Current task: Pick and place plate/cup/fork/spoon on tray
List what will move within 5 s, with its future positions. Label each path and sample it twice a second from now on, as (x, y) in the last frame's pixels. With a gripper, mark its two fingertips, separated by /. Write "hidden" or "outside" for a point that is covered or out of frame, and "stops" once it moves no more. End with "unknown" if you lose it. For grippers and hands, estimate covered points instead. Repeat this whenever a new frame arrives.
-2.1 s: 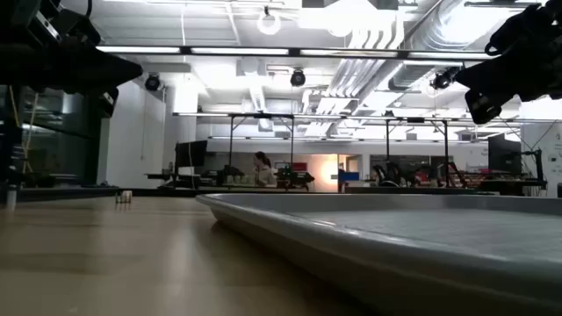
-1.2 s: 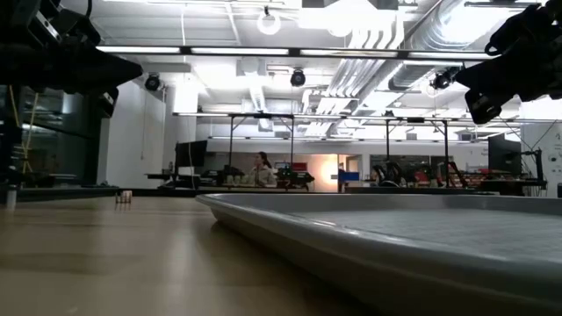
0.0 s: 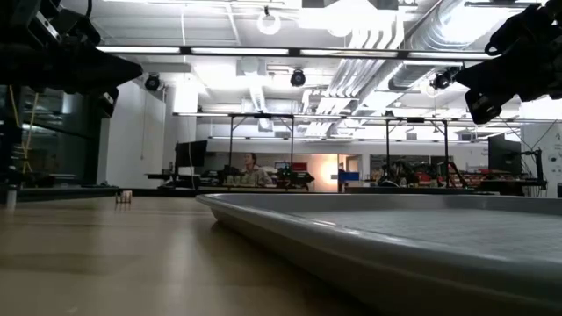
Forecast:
robot's left gripper: (141, 71)/(141, 71) (141, 71)/(141, 71) (141, 71)/(141, 71) (141, 71)/(141, 71) (142, 49)/(142, 49) (147, 40)/(147, 39) (149, 91)/(160, 84) (105, 169)/(129, 166) (117, 195)/(139, 190) (114, 203)/(122, 202) (120, 190)/(124, 190)

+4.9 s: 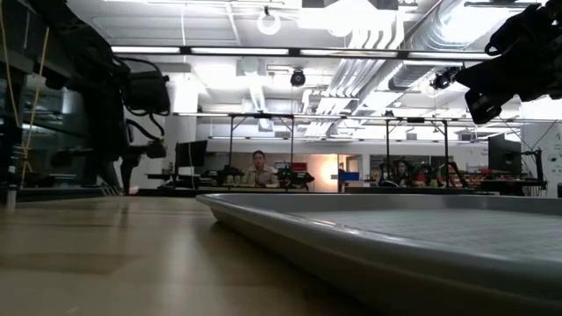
fork with wooden handle: (119, 191) (135, 167) (151, 143) (185, 92) (210, 52) (220, 36) (225, 47) (228, 61) (223, 68) stops
robot's left gripper: (121, 192)/(126, 192) (126, 181)/(129, 181) (159, 141)/(161, 141) (206, 85)/(207, 84) (225, 48)/(225, 46) (222, 42)/(222, 39) (226, 46)/(225, 43) (229, 68)/(229, 66) (222, 73)/(222, 72) stops
robot's right gripper: (457, 79)/(457, 79) (457, 79)/(457, 79) (457, 79)/(457, 79) (457, 79)/(457, 79) (455, 80)/(455, 80) (437, 42)/(437, 42) (422, 20)/(422, 21) (329, 42)/(336, 71) (268, 41)/(279, 72) (259, 41)/(270, 71) (266, 60)/(271, 72)

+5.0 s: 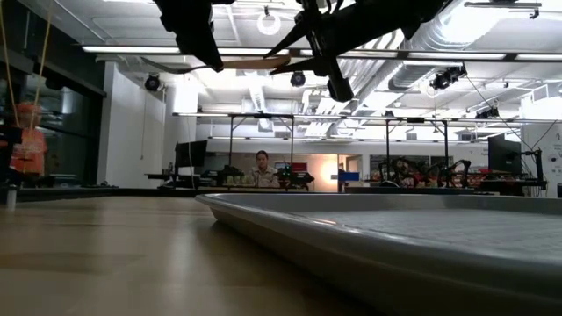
fork with wooden handle: (220, 65) (220, 67) (237, 85) (377, 106) (473, 120) (486, 138) (494, 149) (507, 152) (515, 170) (523, 190) (522, 197)
robot's left gripper: (221, 70)/(220, 69) (220, 72)/(220, 70) (221, 51)/(221, 43) (222, 18)/(230, 6) (227, 16)/(236, 3) stops
robot's right gripper: (266, 60)/(271, 72) (267, 61)/(269, 67) (284, 69)/(287, 74) (437, 53)/(441, 57) (518, 69)/(523, 72) (524, 84)/(530, 85) (528, 96)/(537, 97) (557, 101)/outside outside outside outside

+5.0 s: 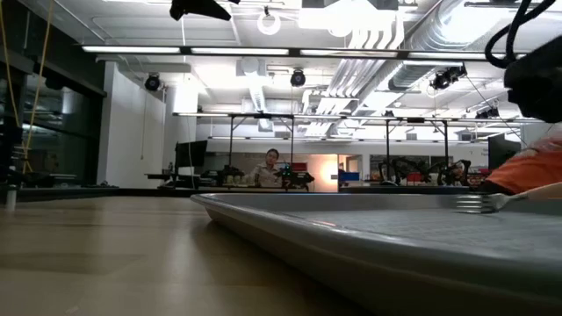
fork with wooden handle: (522, 197) (522, 199) (522, 204) (522, 207) (522, 207) (522, 207) (522, 207) (522, 209) (525, 211) stops
robot's right gripper: outside outside outside outside (539, 152)/(554, 160) outside (514, 182)/(514, 182) (491, 202)/(491, 202) (500, 194)/(500, 194) (536, 205)/(536, 205) outside

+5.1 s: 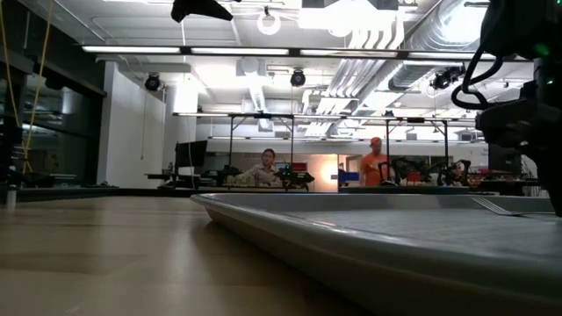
spoon with wooden handle: hidden hidden hidden hidden hidden hidden (376, 126) (340, 39) hidden hidden hidden
robot's left gripper: (232, 18)/(241, 2) (233, 18)/(241, 2) (234, 20)/(242, 4) (232, 22)/(243, 5) (232, 23)/(243, 5) (231, 24)/(242, 7) (227, 16)/outside outside outside outside outside
robot's right gripper: outside (543, 191)/(543, 191) (401, 100)/(404, 103) (386, 150)/(397, 151) (397, 194)/(401, 192) (400, 200)/(402, 199) (378, 133)/(378, 133) (330, 11)/(330, 11) outside outside outside

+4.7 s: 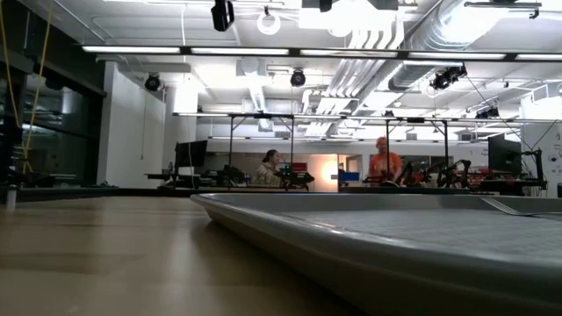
spoon with wooden handle: hidden hidden (248, 4) hidden hidden hidden hidden hidden hidden hidden (528, 118)
robot's left gripper: outside outside (234, 12)/(234, 12) outside (255, 4)/(255, 4) outside outside (273, 2)/outside outside outside outside
robot's right gripper: outside outside outside/(316, 3) outside/(300, 5) outside outside outside outside outside outside (534, 123)/(534, 123)

